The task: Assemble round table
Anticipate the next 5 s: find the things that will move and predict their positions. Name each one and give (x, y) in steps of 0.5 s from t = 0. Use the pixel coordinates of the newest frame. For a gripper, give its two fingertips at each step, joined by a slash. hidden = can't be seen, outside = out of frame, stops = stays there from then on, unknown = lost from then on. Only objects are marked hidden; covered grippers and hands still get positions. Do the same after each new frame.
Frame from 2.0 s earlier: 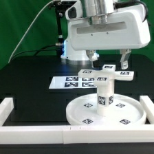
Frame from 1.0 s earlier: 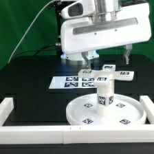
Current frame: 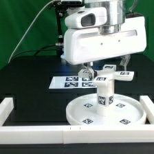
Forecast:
gripper: (96, 78)/(119, 73) (98, 78)/(115, 75) (97, 78)/(116, 77) (99, 77)/(112, 78) (98, 74)/(119, 76) (97, 70)/(125, 68) (98, 71)/(122, 66) (101, 72)/(118, 65) (101, 77)/(108, 69) (100, 80)/(108, 72) (100, 78)/(108, 73)

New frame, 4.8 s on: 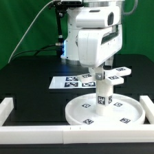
gripper: (101, 79)/(107, 73) (97, 78)/(110, 74) (96, 77)/(114, 75) (98, 76)/(115, 77) (98, 75)/(113, 78) (92, 70)/(118, 69) (96, 70)/(123, 68) (96, 73)/(115, 68) (96, 73)/(113, 68) (96, 76)/(112, 70) (96, 79)/(111, 73)

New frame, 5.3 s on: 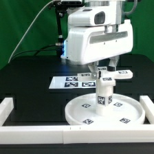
gripper: (97, 78)/(110, 74) (97, 77)/(112, 75) (96, 76)/(115, 76) (97, 74)/(112, 76) (94, 70)/(121, 71) (95, 68)/(122, 65) (100, 71)/(120, 66) (102, 72)/(114, 66) (102, 80)/(110, 73) (102, 80)/(108, 75) (100, 79)/(110, 75)

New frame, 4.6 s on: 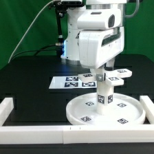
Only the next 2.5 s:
gripper: (102, 80)/(108, 75) (99, 80)/(110, 75) (97, 79)/(114, 77) (93, 77)/(112, 76) (96, 77)/(113, 79) (100, 76)/(111, 80)

